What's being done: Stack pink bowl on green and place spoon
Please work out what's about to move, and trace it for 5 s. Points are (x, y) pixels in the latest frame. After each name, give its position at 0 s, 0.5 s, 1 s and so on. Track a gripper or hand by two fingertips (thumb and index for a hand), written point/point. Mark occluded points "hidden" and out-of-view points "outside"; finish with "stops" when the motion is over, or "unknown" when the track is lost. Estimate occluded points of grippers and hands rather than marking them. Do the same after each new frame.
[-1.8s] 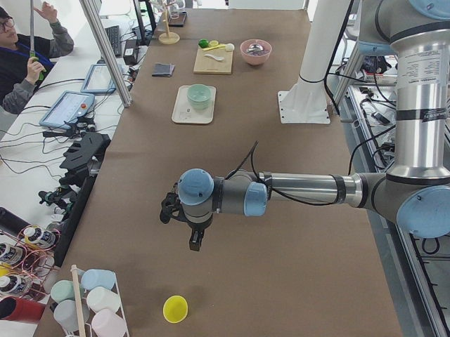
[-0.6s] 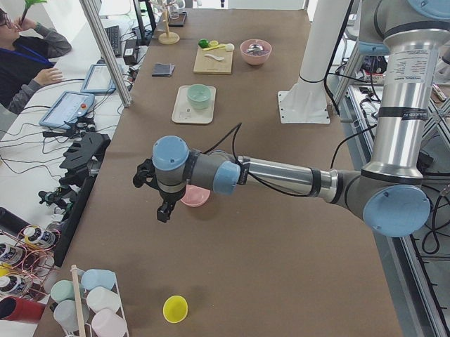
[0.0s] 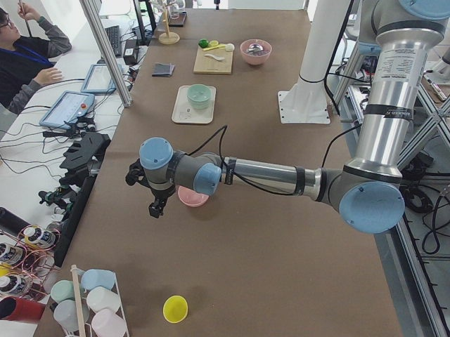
small pink bowl: (194, 194) (194, 194) (194, 194) (194, 194) hidden hidden hidden hidden (197, 89) stops
green-handled reacher tool: (26, 19) (18, 16) (11, 14) (11, 15) (11, 14) (12, 13) (12, 12) (11, 11) (12, 11) stops
hand on the left: (21, 14)/(19, 5) (19, 19)/(15, 10) (16, 23)/(12, 15) (17, 24)/(13, 16) (16, 23)/(13, 15) (16, 21)/(14, 13) (15, 20)/(14, 12) stops
robot's left gripper: (161, 213)/(173, 192) (176, 217)/(186, 197) (185, 215)/(193, 198) (189, 208)/(191, 203) (187, 189)/(187, 189) (181, 150)/(181, 149) (194, 116)/(194, 115) (200, 99)/(200, 99) stops

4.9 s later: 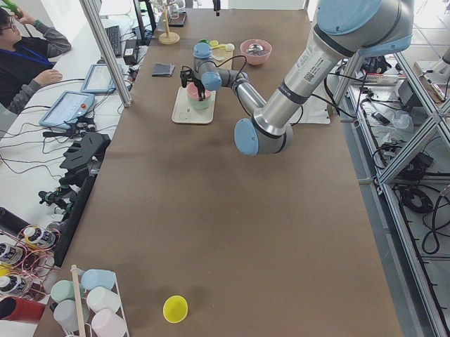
robot's left gripper: (201, 101)/(201, 100) (200, 101)/(200, 100) (200, 100)/(200, 100) (200, 103)/(199, 95) (196, 107)/(196, 94) (182, 134)/(186, 118) (171, 196)/(183, 177) (173, 241)/(188, 218) (174, 244)/(189, 221) stops
robot's right gripper: (218, 18)/(215, 13) (217, 18)/(215, 13) (217, 18)/(215, 13) (217, 18)/(215, 13) (215, 20)/(213, 15) (211, 29)/(210, 24) (208, 38)/(210, 32) (207, 48)/(211, 40) (205, 56)/(211, 50) (207, 59)/(212, 54) (208, 59)/(211, 56)

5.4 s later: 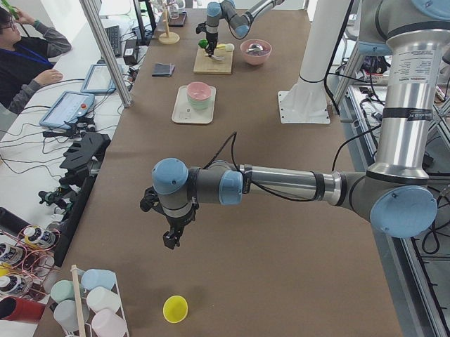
white spoon: (215, 58) (211, 58) (206, 60) (200, 68) (200, 81) (200, 85) stops
robot's left gripper: (177, 244)/(192, 221) (177, 243)/(192, 220) (178, 243)/(192, 220) (178, 243)/(192, 220) (178, 244)/(192, 220) (179, 245)/(193, 221) (179, 245)/(193, 221) (179, 245)/(193, 221) (180, 245)/(193, 222) (195, 246)/(200, 220) (215, 246)/(218, 220)
robot's right gripper: (209, 58)/(211, 56) (208, 57)/(209, 56) (200, 59)/(201, 58) (193, 67)/(195, 66) (194, 80)/(196, 78) (198, 85)/(200, 83) (198, 85)/(200, 84) (193, 85)/(203, 79) (188, 81)/(199, 74) (183, 66)/(191, 58) (186, 39)/(193, 32)

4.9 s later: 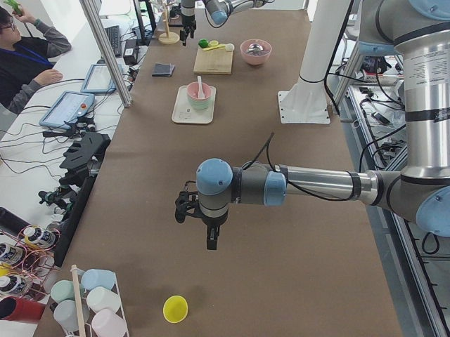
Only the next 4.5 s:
green-handled reacher tool: (18, 12) (21, 12) (26, 13) (29, 14) (25, 13) (21, 13) (19, 12) stops
hand on the left: (17, 17)/(16, 8) (18, 14)/(17, 5) (21, 11)/(21, 3) (23, 9)/(24, 2) (21, 14)/(19, 6) (19, 16)/(19, 8) stops
robot's right gripper: (184, 46)/(191, 40) (198, 23)/(202, 16) (220, 11)/(222, 5) (235, 10)/(236, 4) (237, 10)/(239, 4) (237, 11)/(239, 5) stops

